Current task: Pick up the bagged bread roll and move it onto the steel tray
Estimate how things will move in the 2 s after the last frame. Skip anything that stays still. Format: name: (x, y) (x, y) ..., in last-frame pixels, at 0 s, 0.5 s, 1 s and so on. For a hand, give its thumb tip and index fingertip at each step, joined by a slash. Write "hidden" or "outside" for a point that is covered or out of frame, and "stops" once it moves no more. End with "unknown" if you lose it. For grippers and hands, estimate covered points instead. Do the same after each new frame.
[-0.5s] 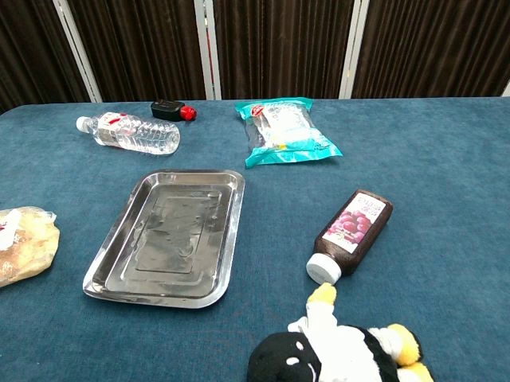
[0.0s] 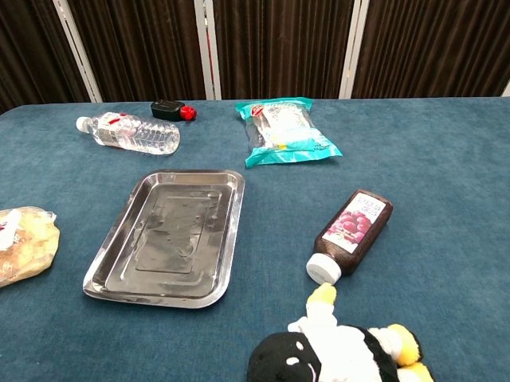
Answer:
bagged bread roll: (18, 245) (15, 244) (26, 226) (99, 168) (154, 234)
robot hand: outside (0, 255)/(14, 189) outside (92, 162)/(93, 116) (72, 184)/(93, 98)

